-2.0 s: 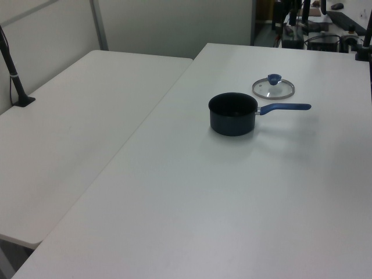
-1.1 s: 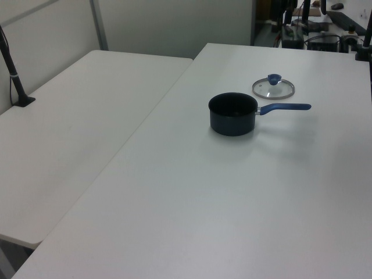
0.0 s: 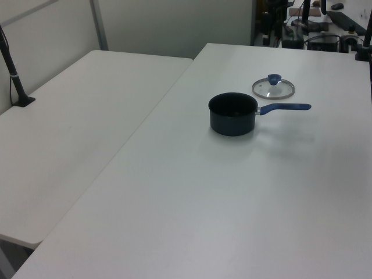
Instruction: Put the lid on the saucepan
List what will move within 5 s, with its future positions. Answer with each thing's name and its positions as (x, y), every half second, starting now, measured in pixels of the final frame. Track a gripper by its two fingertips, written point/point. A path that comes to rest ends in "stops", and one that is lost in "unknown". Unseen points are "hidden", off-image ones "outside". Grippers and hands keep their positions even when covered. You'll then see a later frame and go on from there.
gripper: (277, 37)/(266, 46) (280, 28)/(269, 37) (276, 44)/(265, 52) (277, 60)/(266, 69) (283, 64)/(273, 74) (284, 71)/(275, 80) (281, 66)/(271, 75) (277, 71)/(267, 80) (278, 75)/(270, 85) (278, 79)/(272, 87) (279, 78)/(274, 85)

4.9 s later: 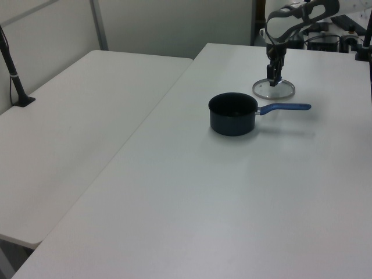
glass lid with blue knob: (274, 88) (274, 75) (270, 61) (254, 74) (242, 86) (235, 95) (232, 100) stops
gripper: (278, 79)/(273, 86) (279, 66)/(274, 73) (276, 52)/(270, 58) (259, 65)/(251, 71) (245, 78)/(238, 86) (239, 85)/(232, 93) (236, 92)/(228, 100) (236, 91)/(228, 100) (237, 92)/(229, 101) (239, 92)/(231, 102) (241, 90)/(229, 102)

